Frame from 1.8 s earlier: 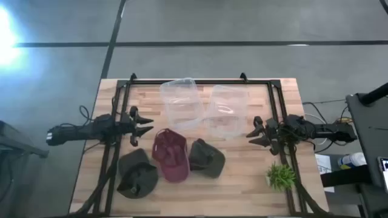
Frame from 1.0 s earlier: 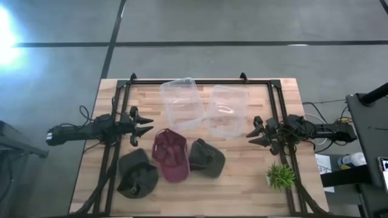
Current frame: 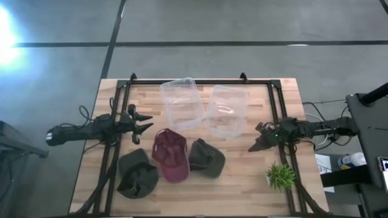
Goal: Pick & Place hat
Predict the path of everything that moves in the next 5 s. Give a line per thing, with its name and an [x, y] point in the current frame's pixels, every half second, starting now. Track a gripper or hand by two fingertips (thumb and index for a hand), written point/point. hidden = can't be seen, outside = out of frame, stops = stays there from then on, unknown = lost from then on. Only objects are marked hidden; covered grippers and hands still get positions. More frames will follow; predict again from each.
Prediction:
clear plastic bin: [182, 104] [177, 102] [175, 102] [175, 102] [175, 102] [175, 102] [175, 102] [175, 100] [175, 97] [175, 94] [175, 93]
clear plastic bin: [227, 111] [223, 111] [221, 110] [221, 110] [221, 109] [227, 102] stops
robot's left gripper: [152, 118]/[153, 123] [152, 118]/[153, 123] [152, 118]/[153, 123] [152, 118]/[153, 123] [152, 118]/[153, 123] [152, 118]/[153, 123] [150, 112]/[149, 113] [157, 127]/[158, 129] [162, 123]/[165, 124] [157, 116]/[161, 117] [159, 126]/[162, 128]
robot's right gripper: [250, 151]/[249, 152] [232, 153]/[234, 151] [223, 158]/[226, 155] [220, 153]/[223, 148] [209, 142]/[213, 138] [223, 131]/[228, 127] [213, 142]/[218, 137] [215, 142]/[220, 137] [218, 142]/[222, 137] [220, 157]/[223, 153] [215, 157]/[218, 153]

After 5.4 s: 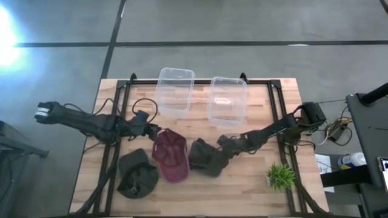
folded black cap: [206, 159] [209, 148] [233, 93] [229, 98] [225, 108] stops
maroon baseball cap: [171, 155] [168, 156] [169, 155] [169, 155] [169, 155] [169, 155] [171, 154] [174, 153] [181, 87] [174, 77] [176, 85]
robot's left gripper: [159, 125]/[162, 127] [160, 124]/[163, 125] [157, 123]/[160, 126] [143, 141]/[146, 144] [147, 150]/[150, 153] [151, 149]/[153, 153] [153, 150]/[155, 154] [155, 149]/[157, 153] [143, 110]/[146, 114] [138, 109]/[142, 113] [136, 121]/[140, 125]
robot's right gripper: [214, 160]/[215, 159] [216, 155]/[216, 155] [246, 102]/[246, 102] [230, 99]/[233, 97] [210, 126]/[216, 121] [188, 156]/[194, 153] [178, 164]/[184, 161] [187, 158]/[187, 158] [198, 92]/[198, 92] [185, 81]/[185, 81] [186, 94]/[190, 92]

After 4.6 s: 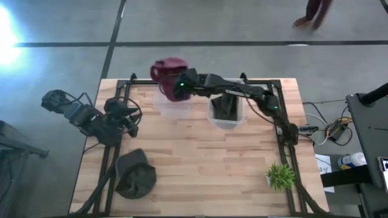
maroon baseball cap: [172, 78] [177, 87] stops
black baseball cap: [135, 174] [135, 174] [135, 174] [135, 174] [134, 177] [134, 179] [133, 182] [151, 170] [180, 147] [201, 122] [222, 98]
human hand on the left: outside outside [197, 5]/[201, 8] [158, 21]/[162, 25] outside outside outside outside outside outside outside
robot's left gripper: [138, 109]/[142, 113] [135, 126]/[138, 130] [136, 157]/[136, 162] [145, 153]/[143, 159] [148, 157]/[146, 162] [152, 159]/[149, 164] [148, 166]/[145, 170] [147, 164]/[147, 164] [170, 114]/[170, 114] [193, 71]/[193, 71] [213, 85]/[213, 85]
robot's right gripper: [186, 85]/[186, 85] [185, 94]/[190, 92] [181, 116]/[184, 108] [188, 136]/[189, 127] [189, 139]/[190, 130] [189, 140]/[190, 131] [194, 148]/[195, 139] [197, 149]/[199, 141] [215, 117]/[220, 109] [232, 95]/[239, 89] [235, 97]/[242, 90]

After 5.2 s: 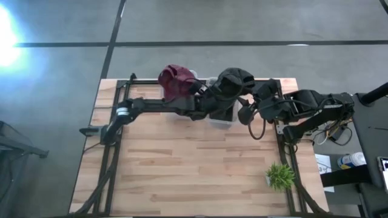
black baseball cap: [230, 88] [229, 94] [225, 98] stops
robot's left gripper: [212, 87]/[212, 87] [212, 98]/[213, 99] [204, 98]/[210, 102] [175, 94]/[181, 97] [162, 102]/[168, 104] [172, 106]/[173, 110] [162, 121]/[161, 125] [155, 126]/[153, 130] stops
robot's right gripper: [237, 97]/[244, 90] [242, 101]/[248, 95] [239, 106]/[244, 100] [225, 89]/[231, 86] [214, 93]/[220, 90] [236, 100]/[239, 94] [244, 114]/[244, 107] [243, 119]/[242, 113] [242, 119]/[242, 113] [241, 124]/[241, 118] [241, 123]/[241, 117]

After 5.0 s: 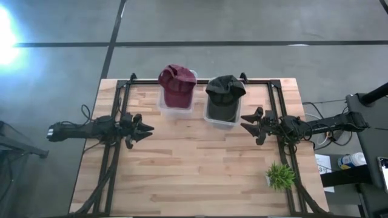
human hand on the right: outside outside outside outside outside [387, 182]/[382, 177] [387, 182]/[383, 177] [387, 181]/[383, 176] [387, 181]/[382, 175] [386, 180]/[380, 173] [385, 180]/[377, 170]
robot's right gripper: [241, 123]/[241, 117] [243, 134]/[241, 126] [252, 143]/[248, 134] [250, 145]/[247, 136] stops

